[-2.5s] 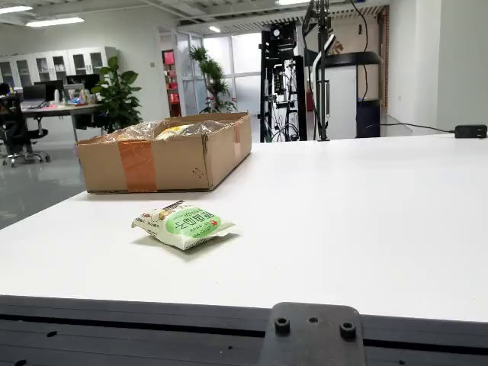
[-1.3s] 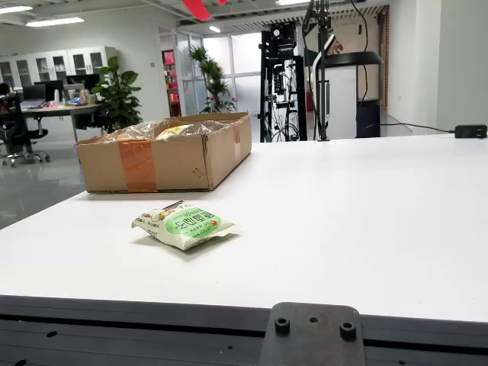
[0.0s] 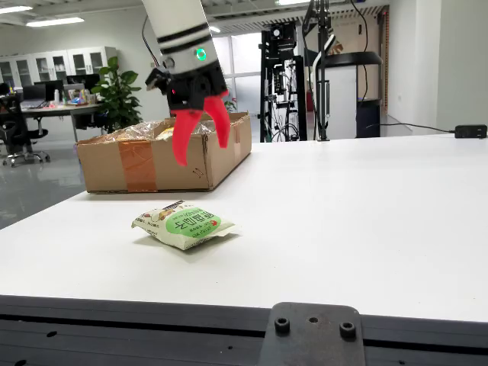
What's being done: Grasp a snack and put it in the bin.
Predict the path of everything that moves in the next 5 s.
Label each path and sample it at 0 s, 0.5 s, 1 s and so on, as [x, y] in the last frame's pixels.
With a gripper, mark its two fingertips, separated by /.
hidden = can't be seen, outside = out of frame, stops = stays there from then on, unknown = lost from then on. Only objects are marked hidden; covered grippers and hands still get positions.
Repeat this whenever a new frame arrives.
green and cream snack packet: [183, 225] [183, 225] [183, 225] [183, 225] [183, 225] [184, 223] [184, 215] [180, 189] [162, 87] [162, 31] [178, 45]
red two-finger gripper: [184, 165]/[223, 146] [170, 195]/[213, 179] [163, 204]/[207, 188] [162, 225]/[206, 207] [168, 236]/[208, 215] [172, 244]/[208, 215] [179, 236]/[205, 207] [181, 209]/[198, 181] [165, 105]/[175, 80] [167, 49]/[171, 27] [181, 49]/[182, 28]

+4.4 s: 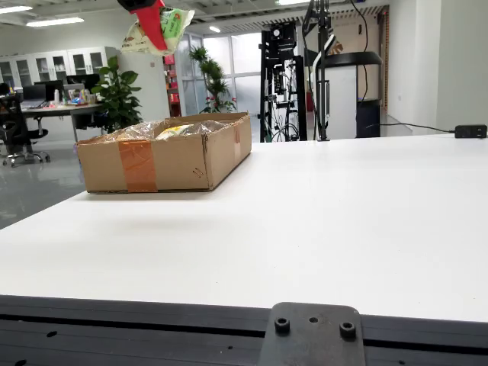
green and cream snack packet: [158, 31] [178, 32] [175, 98] [186, 121] [192, 134] stops
red two-finger gripper: [163, 50]/[168, 27] [185, 47]/[184, 26] [169, 56]/[174, 36] [171, 61]/[176, 46] [165, 45]/[171, 41] [162, 27]/[168, 25] [162, 19]/[168, 18] outside outside outside outside

